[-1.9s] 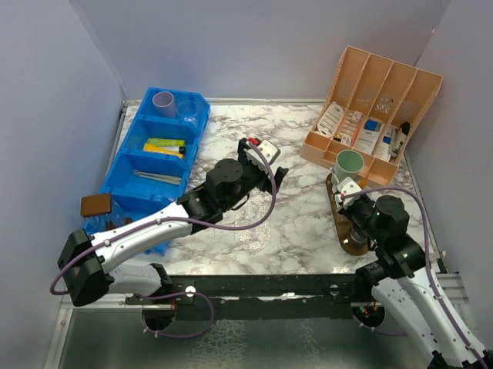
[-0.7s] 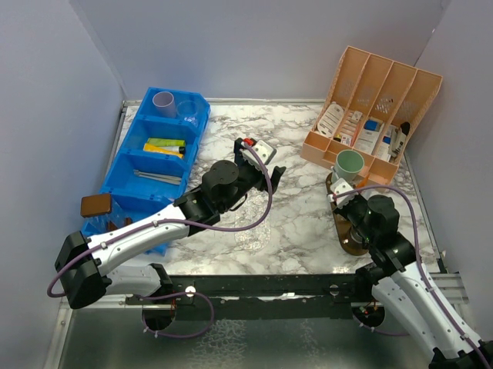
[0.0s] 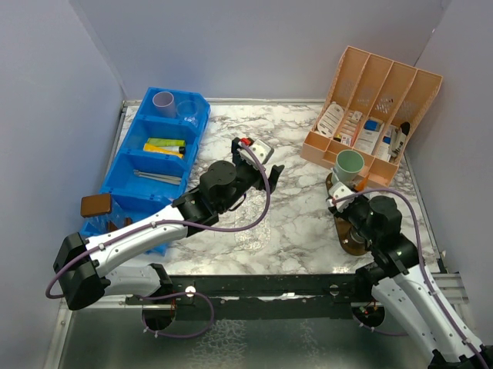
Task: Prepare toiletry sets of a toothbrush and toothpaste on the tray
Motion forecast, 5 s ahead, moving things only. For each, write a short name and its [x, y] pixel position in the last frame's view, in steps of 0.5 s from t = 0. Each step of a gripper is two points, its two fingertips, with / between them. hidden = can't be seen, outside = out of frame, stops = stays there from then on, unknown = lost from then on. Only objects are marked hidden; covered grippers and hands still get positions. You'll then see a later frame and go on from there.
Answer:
robot's right gripper: [335, 196]/[343, 188] [336, 195]/[344, 186] [339, 192]/[347, 186] [340, 195]/[347, 188] [339, 193]/[345, 187] [339, 194]/[345, 189] [339, 195]/[344, 191] [340, 193]/[342, 191] [338, 189]/[340, 188] [337, 183]/[340, 182] [339, 174]/[341, 173]

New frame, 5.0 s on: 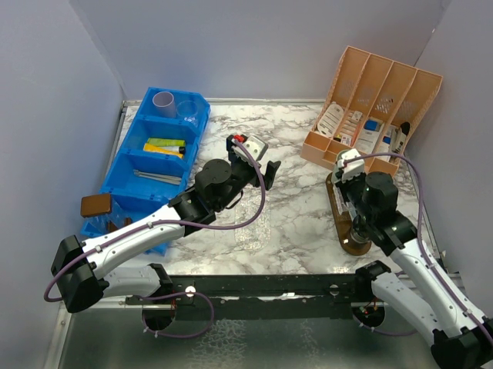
robot's right gripper: [339, 174]/[341, 173] [342, 164]/[344, 163] [340, 173]/[343, 172] [336, 178]/[338, 177] [329, 181]/[331, 180] [330, 181]/[333, 180] [330, 183]/[332, 181] [327, 186]/[335, 180] [334, 175]/[343, 169] [337, 171]/[346, 165] [334, 180]/[344, 176]

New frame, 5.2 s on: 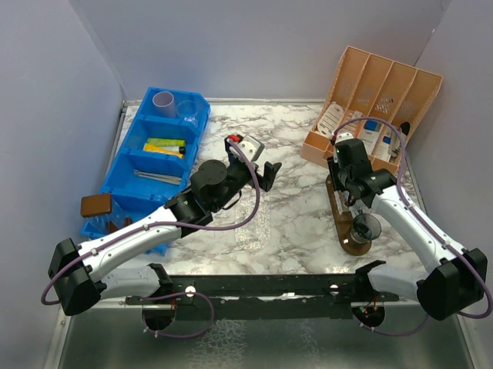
light blue toothbrush: [351, 205] [351, 205] [351, 205] [351, 205] hidden hidden [410, 231] stops
robot's right gripper: [338, 180]/[347, 178] [339, 177]/[347, 176] [341, 180]/[347, 178] [340, 179]/[346, 178] [337, 169]/[340, 168] [333, 167]/[335, 165] [327, 172]/[329, 170] [323, 173]/[325, 171] [321, 167]/[322, 165] [321, 173]/[323, 170] [318, 173]/[333, 158]

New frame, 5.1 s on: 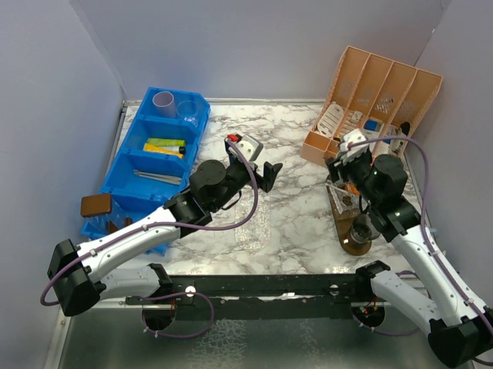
light blue toothbrush: [410, 231] [410, 231] hidden hidden hidden [405, 227] [407, 222] [407, 222] hidden [400, 224] [403, 218]
robot's left gripper: [258, 147]/[282, 164] [260, 149]/[283, 165] [261, 149]/[284, 166] [262, 150]/[285, 167] [263, 150]/[286, 167] [264, 152]/[287, 169] [266, 153]/[288, 170] stops
robot's right gripper: [326, 156]/[345, 145] [370, 137]/[387, 141] [410, 189]/[417, 201] [406, 220]/[409, 230] [406, 234]/[407, 241] [410, 227]/[412, 236] [412, 220]/[413, 233] [412, 225]/[412, 234] [411, 229]/[411, 230] [407, 229]/[407, 230] [411, 224]/[411, 225]

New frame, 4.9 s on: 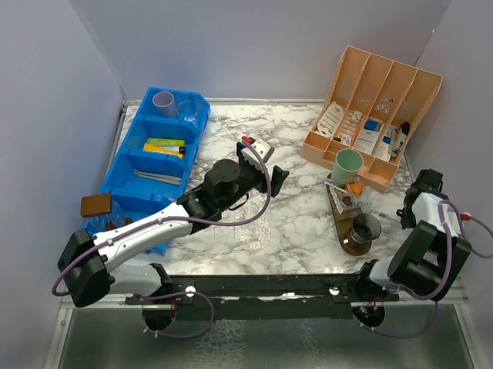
light blue toothbrush: [402, 221] [411, 203] [408, 171] [371, 149] [337, 147] [323, 148] [314, 150] [306, 151] [304, 162] [335, 203] [344, 202]
robot's left gripper: [267, 155]/[289, 171] [267, 155]/[289, 172] [267, 155]/[289, 172] [274, 158]/[294, 178] [292, 156]/[304, 181] [310, 155]/[318, 177] [318, 157]/[320, 162] [308, 153]/[310, 155] [294, 159]/[296, 161] [323, 198]/[325, 200] [335, 191]/[337, 193]
robot's right gripper: [410, 226]/[409, 227] [420, 207]/[420, 209] [415, 172]/[414, 173] [374, 148]/[374, 149] [336, 143]/[337, 144] [323, 146]/[323, 148] [321, 149]/[321, 150] [323, 137]/[334, 157] [369, 127]/[396, 138] [387, 130]/[418, 141] [383, 134]/[415, 145]

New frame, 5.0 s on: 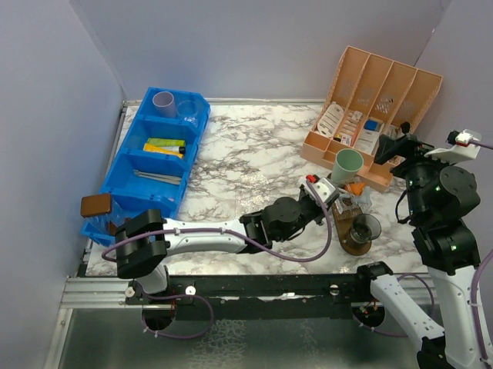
robot's left gripper: [335, 191]/[338, 193] [338, 196]/[340, 198] [340, 193]/[342, 195] [342, 192]/[343, 194] [343, 191]/[345, 193] [341, 190]/[347, 196] [326, 182]/[348, 202] [227, 137]/[255, 148] [194, 135]/[221, 136] [171, 134]/[200, 128] [157, 150]/[184, 143]
robot's right gripper: [383, 134]/[415, 145] [384, 134]/[417, 145] [383, 135]/[415, 146] [380, 134]/[413, 145] [379, 135]/[412, 145] [379, 135]/[411, 146] [379, 135]/[412, 145] [374, 142]/[409, 149] [354, 135]/[386, 142] [349, 138]/[381, 143] [340, 137]/[372, 139]

